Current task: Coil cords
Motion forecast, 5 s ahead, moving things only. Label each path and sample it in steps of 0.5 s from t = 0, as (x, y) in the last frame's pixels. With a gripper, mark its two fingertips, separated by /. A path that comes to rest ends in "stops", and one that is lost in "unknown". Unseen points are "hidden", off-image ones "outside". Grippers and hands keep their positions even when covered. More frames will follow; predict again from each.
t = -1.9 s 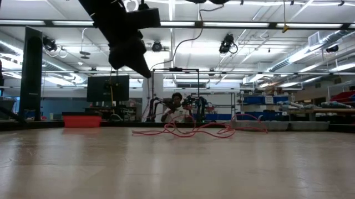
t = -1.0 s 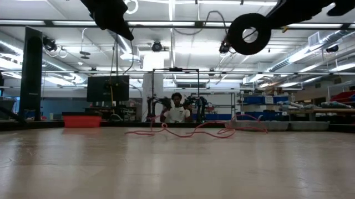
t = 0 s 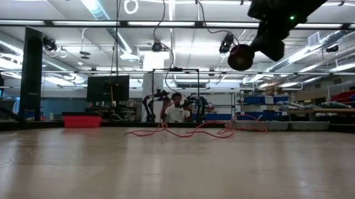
black spool: (241, 57) (225, 32) hidden hidden hidden hidden hidden hidden (262, 76) (256, 68) (251, 64)
red cord: (191, 99) (193, 103) (191, 105) (186, 107) (181, 106) (178, 106) (179, 104) (183, 101) (186, 98) stops
robot's left gripper: outside (183, 17)/(183, 17) (187, 43)/(187, 43) (149, 76)/(149, 76) (128, 67)/(128, 67) (125, 59)/(125, 59) (122, 57)/(122, 57) (125, 24)/(125, 24) (133, 4)/(133, 4) outside outside
robot's right gripper: (248, 49)/(248, 49) (229, 22)/(229, 22) (228, 11)/(228, 11) outside outside outside outside (290, 35)/(290, 35) (273, 72)/(273, 72) (258, 56)/(258, 56) (257, 54)/(257, 54)

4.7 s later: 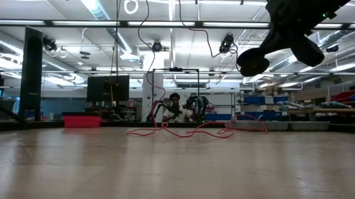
black spool: (253, 62) (249, 65) (245, 46) hidden hidden hidden hidden hidden hidden hidden hidden
red cord: (189, 97) (187, 96) (181, 99) (176, 108) (179, 106) (181, 107) (185, 110) stops
robot's left gripper: outside outside (131, 30)/(131, 30) (137, 44)/(137, 44) (147, 60)/(147, 60) (156, 58)/(158, 58) (170, 36)/(177, 30) (185, 33)/(192, 26) (187, 49)/(193, 46) (187, 54)/(188, 54) (189, 52)/(189, 52)
robot's right gripper: (258, 52)/(258, 52) (254, 56)/(254, 56) (250, 39)/(250, 39) outside outside outside outside outside outside outside outside

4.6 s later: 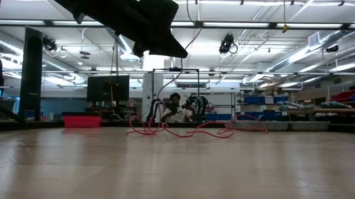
black spool: hidden hidden (201, 8) (205, 28) (220, 46) (236, 47) (246, 26) (255, 5) (241, 2) (221, 2) (201, 3)
red cord: (183, 111) (185, 109) (186, 107) (188, 105) (188, 105) (185, 107) (183, 108) (182, 109) (183, 110) (184, 112) (185, 113)
robot's left gripper: (187, 55)/(187, 55) (191, 52)/(191, 52) (203, 43)/(203, 43) (204, 27)/(204, 27) (196, 20)/(196, 20) (169, 42)/(169, 42) (157, 51)/(157, 51) (161, 64)/(161, 64) (185, 67)/(185, 67) (195, 78)/(195, 78) (196, 78)/(196, 78)
robot's right gripper: outside outside (206, 7)/(206, 7) (215, 23)/(215, 23) (227, 38)/(227, 38) (249, 50)/(249, 50) (264, 31)/(264, 31) (269, 4)/(268, 4) outside (216, 1)/(216, 1) (212, 3)/(212, 3)

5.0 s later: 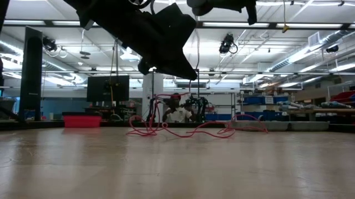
black spool: (201, 3) (198, 32) (195, 61) (199, 67) (205, 59) (220, 41) (232, 23) (227, 13) (211, 14) (192, 32) (183, 43)
red cord: (185, 113) (187, 113) (188, 114) (190, 110) (191, 109) (189, 109) (186, 110) (185, 113) (184, 115) (185, 117) (185, 118)
robot's left gripper: (196, 78)/(196, 78) (208, 68)/(208, 68) (217, 55)/(217, 55) (212, 38)/(212, 38) (203, 32)/(203, 32) (180, 43)/(180, 43) (163, 52)/(163, 52) (181, 64)/(181, 64) (193, 63)/(193, 63) (195, 73)/(195, 73) (196, 77)/(196, 77)
robot's right gripper: (212, 3)/(212, 3) (205, 41)/(205, 41) (205, 59)/(205, 59) (209, 62)/(209, 62) (215, 53)/(215, 53) (229, 51)/(229, 51) (245, 16)/(245, 16) (244, 5)/(244, 5) (220, 11)/(220, 11) (202, 28)/(202, 28) (196, 42)/(197, 42)

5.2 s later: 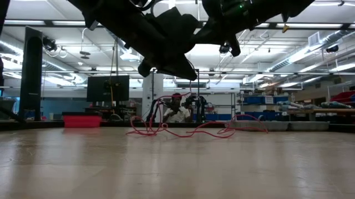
black spool: (181, 43) (189, 50) (196, 61) (199, 64) (203, 64) (208, 56) (213, 48) (217, 41) (214, 39) stops
robot's left gripper: (196, 78)/(196, 78) (200, 73)/(200, 73) (209, 58)/(209, 58) (210, 47)/(210, 47) (201, 47)/(201, 47) (179, 61)/(179, 61) (188, 64)/(188, 64) (201, 66)/(201, 66) (207, 59)/(208, 58) (200, 70)/(202, 69) (191, 78)/(193, 78)
robot's right gripper: (193, 40)/(193, 40) (200, 48)/(200, 48) (206, 58)/(206, 58) (209, 57)/(209, 57) (213, 62)/(213, 62) (224, 57)/(224, 57) (228, 38)/(228, 38) (223, 32)/(223, 32) stops

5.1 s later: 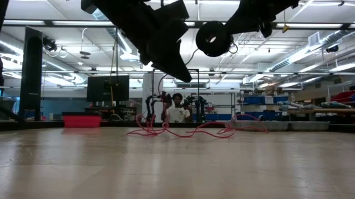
black spool: (214, 39) (214, 40) (215, 41) (215, 41) (215, 40) (213, 38) (211, 34) (207, 32) stops
robot's left gripper: (188, 80)/(190, 81) (181, 86)/(182, 87) (181, 80)/(183, 81) (178, 74)/(179, 74) (178, 74)/(179, 74) (179, 72)/(180, 72) (186, 76)/(186, 76) (193, 73)/(193, 73) (202, 63)/(202, 63) (206, 58)/(206, 58) (202, 62)/(202, 62)
robot's right gripper: (221, 33)/(221, 33) (222, 33)/(222, 33) (223, 35)/(223, 35) (222, 34)/(222, 34) (222, 34)/(222, 34) (221, 32)/(221, 32) (220, 29)/(220, 29) (216, 26)/(216, 26) (215, 27)/(215, 27) (217, 27)/(217, 27) (214, 23)/(214, 23)

